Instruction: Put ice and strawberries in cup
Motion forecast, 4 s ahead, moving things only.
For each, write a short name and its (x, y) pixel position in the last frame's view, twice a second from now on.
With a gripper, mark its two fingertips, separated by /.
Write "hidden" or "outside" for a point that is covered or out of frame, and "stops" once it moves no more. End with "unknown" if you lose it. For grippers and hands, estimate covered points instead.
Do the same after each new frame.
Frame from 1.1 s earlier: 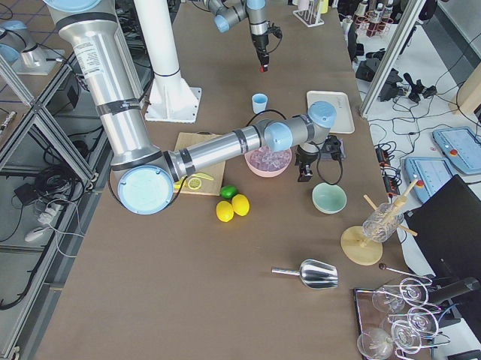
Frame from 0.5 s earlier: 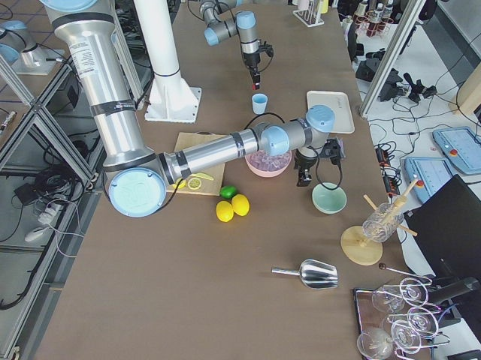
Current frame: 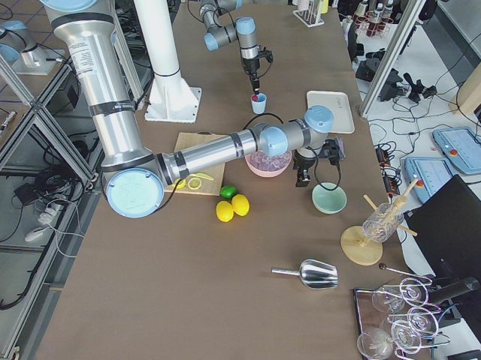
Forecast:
robot's left gripper: (254, 92)/(256, 94) (257, 85)/(260, 91) (269, 59)/(270, 68) (280, 29)/(277, 38) (274, 3)/(270, 11) outside/(266, 3) outside outside outside
robot's right gripper: (295, 169)/(298, 185) (294, 170)/(298, 185) (292, 183)/(297, 200) (286, 202)/(293, 225) (282, 214)/(289, 238) (280, 219)/(287, 244) (281, 218)/(288, 242) (284, 213)/(292, 236) (284, 212)/(292, 236)

